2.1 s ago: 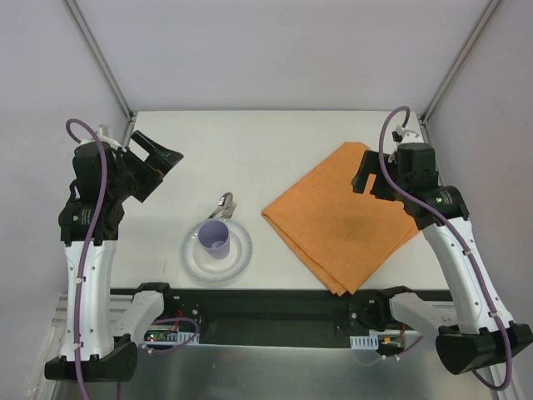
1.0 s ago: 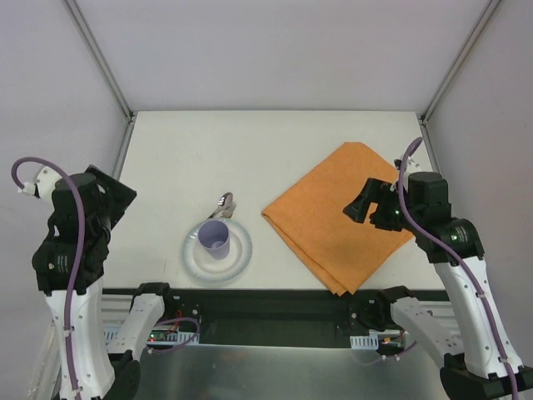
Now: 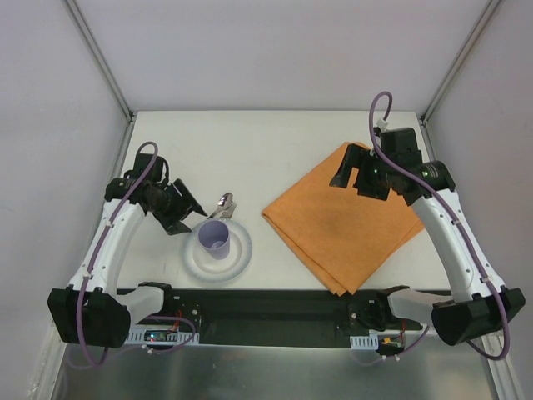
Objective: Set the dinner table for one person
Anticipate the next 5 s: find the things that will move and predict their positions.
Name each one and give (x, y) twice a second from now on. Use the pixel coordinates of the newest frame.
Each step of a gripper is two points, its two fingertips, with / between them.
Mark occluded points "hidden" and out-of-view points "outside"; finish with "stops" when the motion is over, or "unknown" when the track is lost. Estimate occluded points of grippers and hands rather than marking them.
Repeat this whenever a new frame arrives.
purple cup: (214, 239) (214, 239) (214, 239) (214, 239) (214, 239) (218, 231) (196, 190) (151, 192) (129, 204) (131, 208) (132, 208)
robot's left gripper: (191, 228)/(205, 214) (194, 231)/(208, 218) (187, 218)/(204, 206) (186, 235)/(205, 226) (188, 248)/(206, 241) (203, 234)/(204, 233) (182, 189)/(183, 188) (131, 197)/(132, 197) (116, 212)/(116, 211) (119, 215)/(120, 214) (120, 216)/(121, 215)
robot's right gripper: (331, 183)/(358, 192) (302, 185)/(328, 189) (293, 185)/(319, 185) (287, 194)/(313, 193) (287, 194)/(313, 193) (288, 195)/(314, 193) (288, 196)/(314, 194) (290, 200)/(316, 198) stops

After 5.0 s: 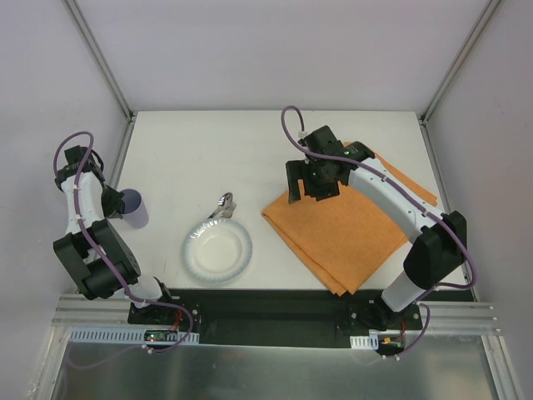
white plate with pale blue rim: (217, 250) (217, 250) (217, 250) (217, 250) (215, 250) (210, 249) (205, 242) (205, 220) (198, 211) (199, 212) (202, 239)
metal spoon: (212, 214) (212, 214) (212, 214) (212, 214) (211, 214) (210, 215) (208, 214) (205, 209) (203, 204) hidden (207, 198)
metal fork: (215, 224) (215, 224) (215, 224) (215, 224) (214, 224) (213, 224) hidden (207, 216) (205, 209) (205, 208) (207, 203)
metal table knife: hidden hidden hidden hidden hidden hidden hidden (199, 220) (193, 212) hidden (192, 204)
robot's left gripper: (120, 216)/(121, 215) (109, 217)/(123, 201) (123, 189)/(137, 171) (163, 203)/(178, 189) (167, 205)/(183, 191) (170, 201)/(187, 187) (170, 199)/(187, 186) (169, 198)/(186, 185) (170, 205)/(187, 192) (172, 207)/(188, 193) (175, 207)/(191, 193)
robot's right gripper: (290, 202)/(316, 199) (287, 201)/(313, 198) (268, 212)/(291, 208) (250, 240)/(269, 233) (242, 242)/(257, 236) (233, 231)/(234, 231) (225, 222)/(225, 222) (224, 201)/(225, 201) (219, 189)/(219, 189) (222, 198)/(223, 199) (224, 219)/(225, 219)

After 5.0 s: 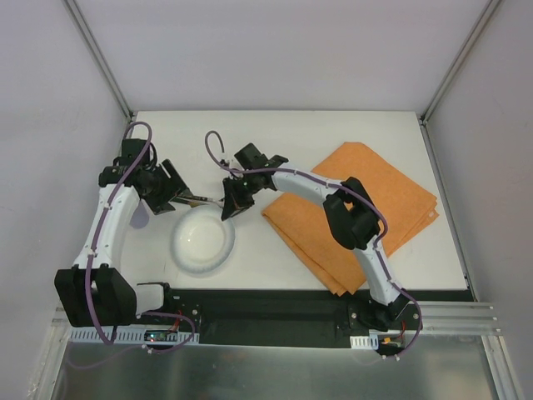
white plate with pale blue rim: (202, 239) (198, 244) (191, 245) (189, 245) (190, 244) (193, 242) (193, 242) (193, 242) (193, 242) (189, 241) (181, 238)
robot's left gripper: (175, 207)/(191, 193) (178, 205)/(193, 192) (178, 205)/(193, 191) (181, 207)/(195, 192) (183, 206)/(198, 192) (185, 197)/(200, 183) (193, 221)/(204, 211) (204, 235)/(204, 234) (191, 241)/(192, 241) (177, 233)/(178, 233) (160, 233)/(161, 233)
robot's right gripper: (224, 219)/(225, 219) (220, 222)/(221, 222) (209, 223)/(210, 222) (210, 223)/(210, 223) (210, 225)/(216, 224) (228, 213)/(240, 212) (257, 191)/(268, 190) (265, 198)/(272, 197) (267, 199)/(275, 198) (269, 199)/(277, 198) (272, 203)/(279, 202)

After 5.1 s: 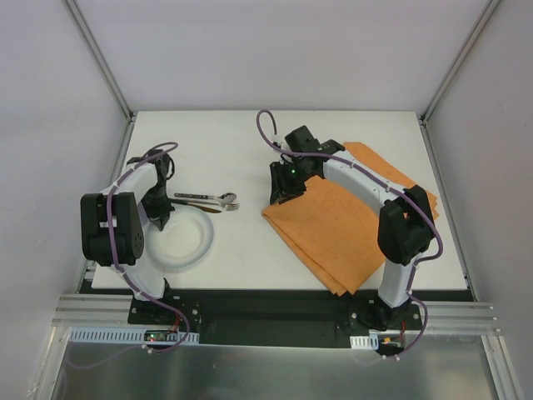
orange cloth placemat: (349, 215) (349, 215) (349, 215) (349, 215) (349, 215) (349, 215) (349, 215) (349, 215) (349, 215) (335, 211) (310, 204)
metal spoon: (207, 198) (207, 198) (207, 198) (207, 199) (204, 205) stops
metal fork: (208, 202) (208, 202) (208, 202) (208, 204) (205, 211) stops
robot's left gripper: (159, 229)/(159, 229) (177, 192)/(178, 191) (223, 191)/(224, 191) (218, 198)/(219, 198) (200, 203)/(200, 202) (188, 202)/(189, 202) (258, 183)/(260, 183) (259, 218)/(271, 216) (258, 223)/(270, 221) (265, 214)/(266, 214) (231, 183)/(231, 183)
robot's right gripper: (272, 203)/(279, 202) (273, 205)/(280, 204) (277, 210)/(285, 209) (278, 210)/(286, 209) (276, 209)/(283, 208) (276, 209)/(284, 208) (301, 200)/(313, 203) (311, 202)/(323, 205) (310, 202)/(321, 205) (311, 202)/(321, 205) (313, 209)/(323, 211)

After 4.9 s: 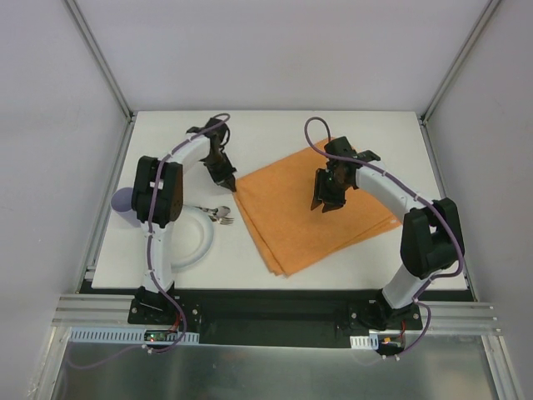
robot's left gripper: (235, 190)/(235, 190) (235, 168)/(242, 164) (227, 176)/(236, 172) (234, 169)/(241, 165) (288, 206)/(289, 206) (278, 217)/(279, 217) (278, 217)/(279, 217) (276, 225)/(277, 225) stops
robot's right gripper: (312, 208)/(323, 210) (312, 209)/(322, 211) (320, 204)/(327, 206) (324, 202)/(330, 204) (346, 198)/(351, 200) (349, 217)/(354, 220) (352, 225)/(357, 227) (352, 225)/(357, 227) (352, 227)/(357, 229) (351, 239)/(356, 241) (350, 244)/(355, 246)

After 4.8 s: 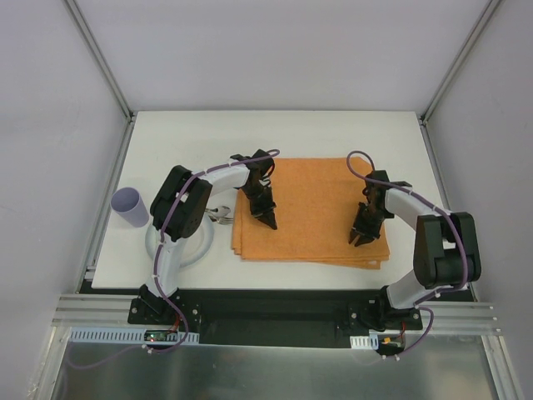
robot's left gripper: (276, 228)/(277, 228) (275, 229)/(277, 228) (275, 230)/(276, 230) (278, 221)/(281, 220) (270, 164)/(283, 156) (200, 163)/(227, 148) (191, 150)/(221, 151) (200, 175)/(230, 172) (213, 177)/(238, 169) (222, 190)/(227, 188) (225, 188)/(226, 187)
robot's right gripper: (350, 242)/(356, 244) (350, 245)/(355, 247) (349, 243)/(354, 245) (348, 228)/(354, 231) (333, 185)/(358, 194) (362, 203)/(362, 203) (367, 188)/(367, 188) (364, 179)/(365, 179) (337, 181)/(367, 181) (320, 189)/(349, 188) (325, 194)/(340, 193)

